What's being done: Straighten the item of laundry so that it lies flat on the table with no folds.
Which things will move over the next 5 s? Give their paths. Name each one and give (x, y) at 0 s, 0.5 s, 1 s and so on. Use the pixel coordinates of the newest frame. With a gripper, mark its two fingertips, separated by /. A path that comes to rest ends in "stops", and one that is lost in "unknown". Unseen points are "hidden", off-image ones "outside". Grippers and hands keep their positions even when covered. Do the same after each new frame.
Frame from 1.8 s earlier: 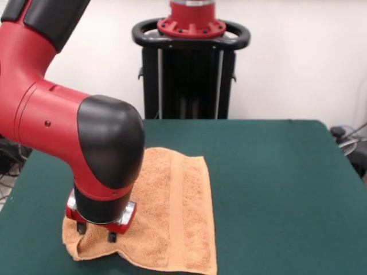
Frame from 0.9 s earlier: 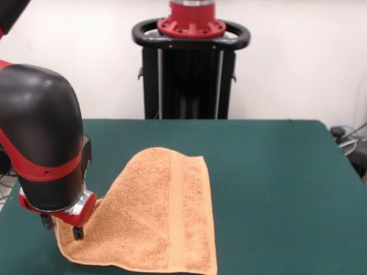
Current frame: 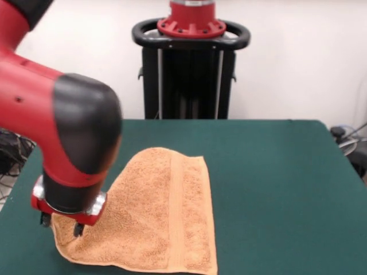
orange towel: (148, 217) (144, 216) (140, 216) stops
gripper: (77, 233)/(54, 227) (59, 231)/(37, 226) (44, 231)/(22, 227) (20, 230)/outside (59, 243)/(35, 239) outside outside outside outside outside outside

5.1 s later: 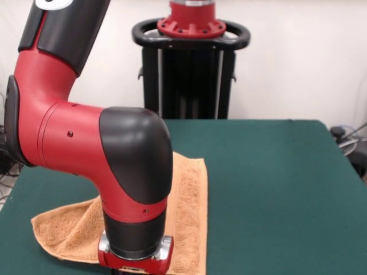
orange towel: (138, 218) (137, 209) (135, 202) (133, 195) (132, 191) (131, 191) (131, 191) (131, 192) (131, 192) (132, 192) (135, 195)
gripper: outside (160, 265)/(138, 263) (157, 247)/(136, 246) (156, 234)/(135, 233) (152, 222)/(132, 221) (152, 224)/(132, 222) (151, 230)/(131, 229) (150, 233)/(130, 231) (150, 233)/(129, 231) (148, 237)/(128, 231) outside

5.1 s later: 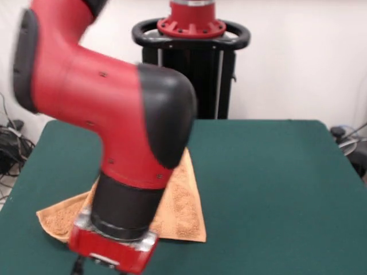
gripper: outside (106, 190)/(80, 179) (62, 106)/(32, 93) (16, 59)/outside (26, 102)/outside (41, 196)/(11, 187) (75, 253)/(48, 248) (101, 257)/(76, 252) (105, 251)/(79, 246) outside/(95, 274) outside

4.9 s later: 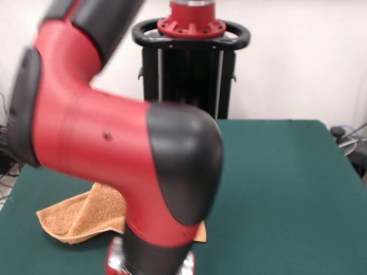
gripper: outside outside outside (206, 225)/(183, 223) (205, 209)/(181, 207) (196, 214)/(173, 211) (196, 232)/(175, 231) (195, 244)/(174, 242) (194, 247)/(173, 246) (194, 249)/(174, 247) (188, 252)/(188, 252)

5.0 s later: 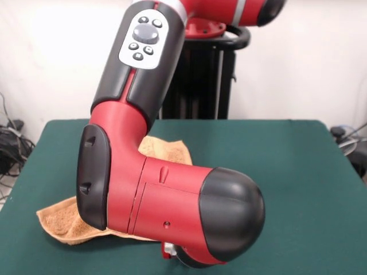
gripper: (188, 252)/(188, 252) (187, 253)/(187, 253) (187, 254)/(187, 254) (193, 257)/(193, 257) (225, 264)/(225, 264) (263, 260)/(263, 260) (282, 269)/(282, 269) outside (161, 207)/(161, 207) (114, 124)/(114, 124) (102, 96)/(102, 96)

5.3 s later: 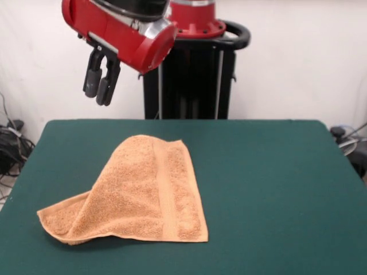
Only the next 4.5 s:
gripper: (100, 99)/(100, 99) (79, 75)/(79, 75) (47, 61)/(47, 61) (43, 71)/(38, 68) (60, 84)/(38, 67) (61, 94)/(41, 80) (79, 115)/(60, 103) (110, 149)/(90, 142) (138, 142)/(117, 137) (139, 117)/(118, 113)

